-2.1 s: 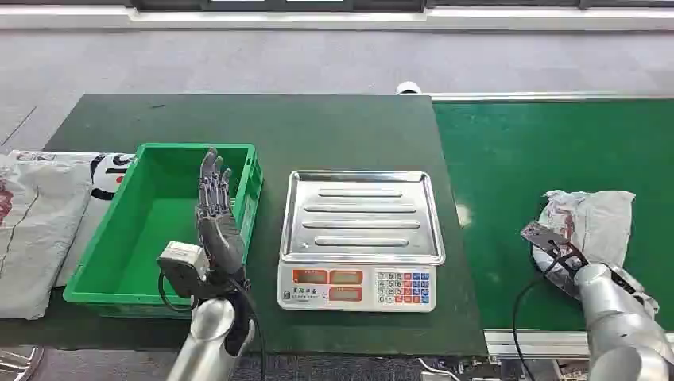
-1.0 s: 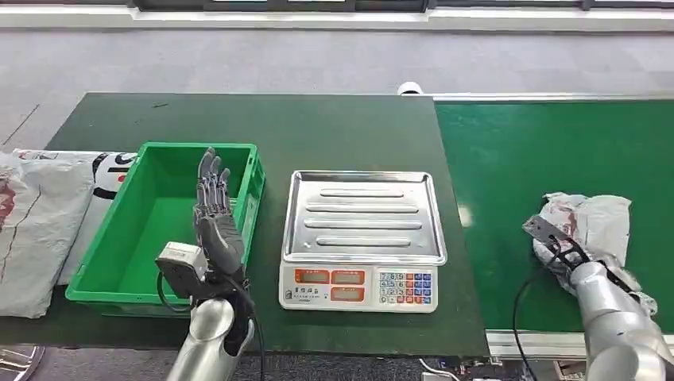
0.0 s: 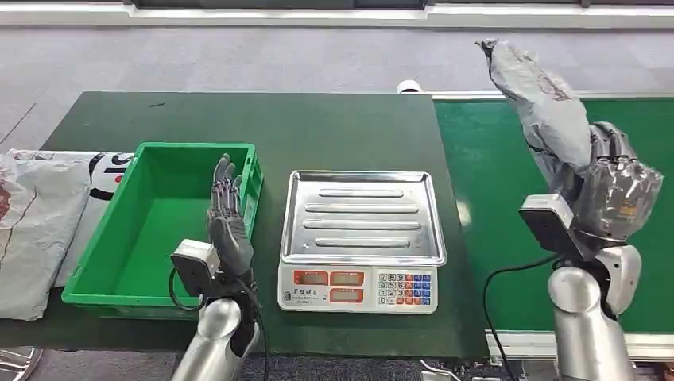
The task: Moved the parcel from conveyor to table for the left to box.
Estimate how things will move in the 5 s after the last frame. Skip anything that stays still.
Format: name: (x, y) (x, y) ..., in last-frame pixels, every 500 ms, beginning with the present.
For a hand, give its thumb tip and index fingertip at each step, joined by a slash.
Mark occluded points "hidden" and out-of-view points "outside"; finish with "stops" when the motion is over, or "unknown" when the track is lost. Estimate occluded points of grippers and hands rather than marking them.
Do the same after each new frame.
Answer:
small gray parcel with red print: (544, 114) (445, 145) (345, 177) (343, 201) (344, 212) (353, 215) (366, 218) (377, 211) (378, 211) (383, 212) (385, 209)
large white parcel with black lettering: hidden hidden hidden hidden hidden (670, 204) (668, 212) (664, 219) (661, 225) (658, 230) (656, 236)
left robot hand: (217, 220)/(222, 160) (227, 213)/(235, 156) (238, 205)/(247, 152) (245, 206)/(254, 150) (259, 201)/(268, 143) (281, 188)/(281, 131) (332, 186)/(312, 124) (374, 214)/(365, 152) (350, 214)/(351, 151) (323, 205)/(331, 138) (331, 208)/(332, 139)
right robot hand: (563, 168)/(593, 129) (475, 193)/(490, 154) (386, 218)/(388, 179) (383, 240)/(386, 193) (380, 256)/(398, 188) (378, 262)/(411, 189) (385, 263)/(425, 190) (391, 234)/(433, 158) (404, 231)/(449, 158) (427, 228)/(467, 162) (459, 218)/(484, 163)

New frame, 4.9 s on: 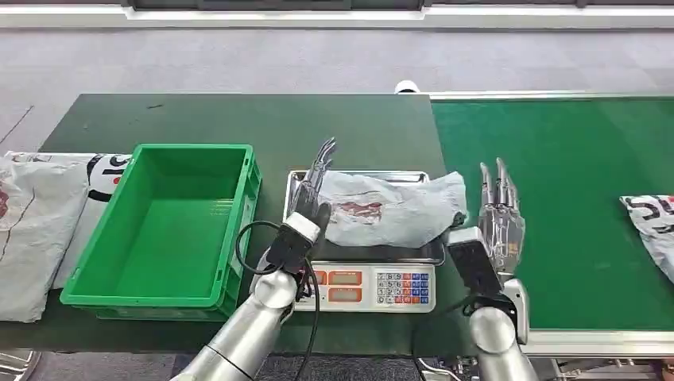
small gray parcel with red print: (385, 209) (385, 209) (383, 209) (378, 212) (373, 215) stops
large white parcel with black lettering: (656, 235) (654, 240) (651, 245) (648, 249) (646, 253) (644, 255) (642, 257) (640, 259) (635, 261) (629, 261) (622, 262)
left robot hand: (326, 206)/(333, 139) (348, 215)/(329, 141) (364, 223)/(328, 144) (364, 226)/(339, 151) (364, 229)/(349, 158) (375, 236)/(366, 176) (385, 243)/(384, 194) (395, 251)/(401, 212) (393, 249)/(398, 210) (405, 251)/(428, 198) (421, 254)/(468, 183)
right robot hand: (458, 218)/(483, 163) (462, 218)/(485, 164) (467, 221)/(489, 168) (474, 235)/(504, 187) (480, 248)/(518, 206) (475, 239)/(536, 192) (470, 229)/(555, 178) (464, 220)/(573, 163) (464, 218)/(574, 161) (468, 228)/(580, 174) (473, 241)/(588, 189)

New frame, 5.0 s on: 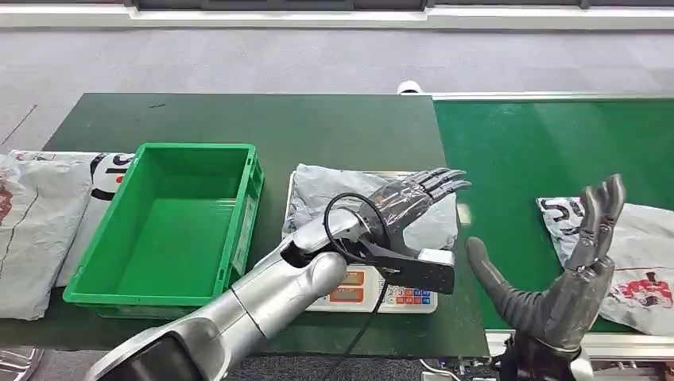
large white parcel with black lettering: (622, 262) (615, 262) (607, 263) (600, 263) (593, 264) (585, 264) (578, 264) (570, 264) (563, 264) (555, 264) (545, 264)
left robot hand: (421, 254)/(468, 183) (407, 242)/(435, 178) (393, 231)/(402, 173) (384, 228)/(386, 178) (378, 230)/(382, 188) (374, 232)/(379, 197) (374, 232)/(380, 198) (368, 228)/(373, 203) (362, 229)/(367, 207) (362, 231)/(366, 212) (364, 234)/(368, 215)
right robot hand: (473, 241)/(588, 189) (470, 234)/(585, 180) (468, 228)/(583, 171) (465, 221)/(580, 162) (464, 213)/(575, 152) (462, 207)/(571, 144) (461, 206)/(569, 141) (459, 206)/(566, 145) (463, 219)/(567, 162) (465, 223)/(571, 168) (465, 223)/(574, 168)

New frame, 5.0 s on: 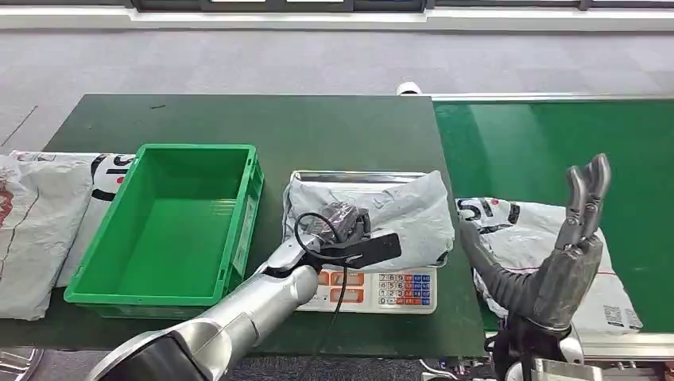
left robot hand: (364, 234)/(368, 216) (363, 231)/(372, 207) (362, 229)/(370, 193) (372, 215)/(369, 169) (382, 216)/(377, 167) (386, 257)/(401, 217) (387, 266)/(408, 225) (387, 263)/(408, 219) (389, 255)/(410, 203) (402, 214)/(431, 135) (402, 213)/(430, 136)
right robot hand: (465, 223)/(574, 168) (463, 223)/(574, 167) (461, 222)/(572, 165) (460, 221)/(571, 164) (458, 220)/(568, 163) (452, 218)/(558, 159) (450, 217)/(553, 157) (449, 216)/(549, 156) (448, 215)/(547, 155) (453, 216)/(551, 158) (456, 215)/(547, 157)

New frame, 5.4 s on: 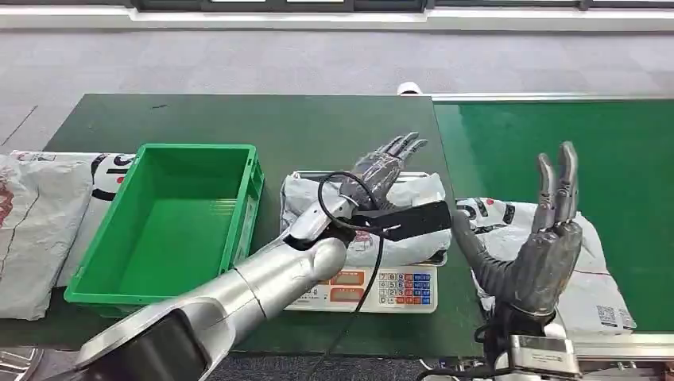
small gray parcel with red print: (364, 219) (362, 218) (359, 217) (356, 216) (353, 215) (350, 215) (340, 210) (323, 185) (268, 105) (135, 106) (124, 132)
white parcel with red logo: hidden hidden hidden (667, 222) (663, 227) (660, 232) (657, 234) (653, 236) (650, 237) (646, 239) (642, 240)
left robot hand: (401, 214)/(427, 141) (390, 219)/(407, 156) (378, 224)/(387, 172) (368, 229)/(371, 190) (364, 231)/(367, 212) (361, 230)/(362, 212) (356, 228)/(354, 207) (341, 204)/(338, 178) (283, 123)/(272, 94) (164, 107)/(140, 84) (134, 131)/(109, 110)
right robot hand: (458, 214)/(543, 156) (443, 205)/(528, 140) (428, 196)/(513, 125) (414, 186)/(499, 109) (406, 174)/(490, 90) (401, 167)/(484, 79) (400, 166)/(483, 80) (408, 173)/(494, 92) (435, 205)/(526, 143) (434, 217)/(519, 154) (448, 221)/(523, 158)

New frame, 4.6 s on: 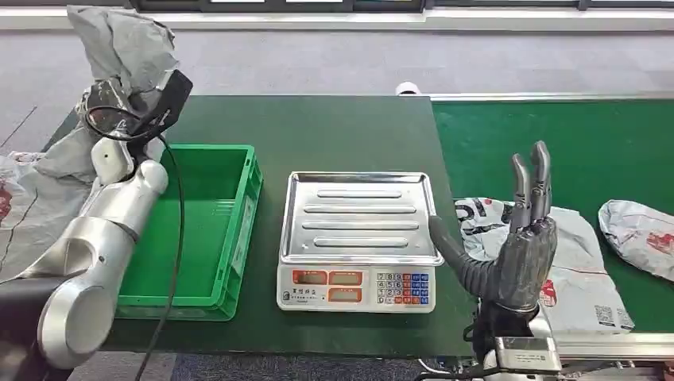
small gray parcel with red print: (108, 106) (128, 138) (148, 169) (162, 197) (176, 218) stops
large white parcel with black lettering: (540, 264) (540, 264) (540, 264) (540, 264) (540, 264) (538, 265) (532, 264) (534, 252) (541, 233) (548, 214) (571, 208)
white parcel with red logo: (646, 239) (641, 241) (637, 243) (632, 245) (629, 248) (626, 249) (620, 251) (620, 257) (623, 266) (627, 275) (635, 284)
left robot hand: (140, 104)/(114, 82) (133, 138)/(108, 117) (126, 172)/(102, 151) (106, 221)/(75, 185) (112, 241)/(101, 181) (123, 227)/(118, 172) (147, 221)/(139, 169) (159, 221)/(152, 168) (165, 223)/(158, 169) (171, 226)/(165, 170) (175, 220)/(170, 165)
right robot hand: (434, 219)/(517, 156) (452, 222)/(524, 158) (470, 225)/(531, 161) (495, 251)/(546, 177) (580, 253)/(629, 221) (576, 279)/(609, 251) (544, 273)/(567, 247) (534, 266)/(558, 238) (539, 258)/(570, 226) (543, 249)/(582, 214) (581, 260)/(638, 229)

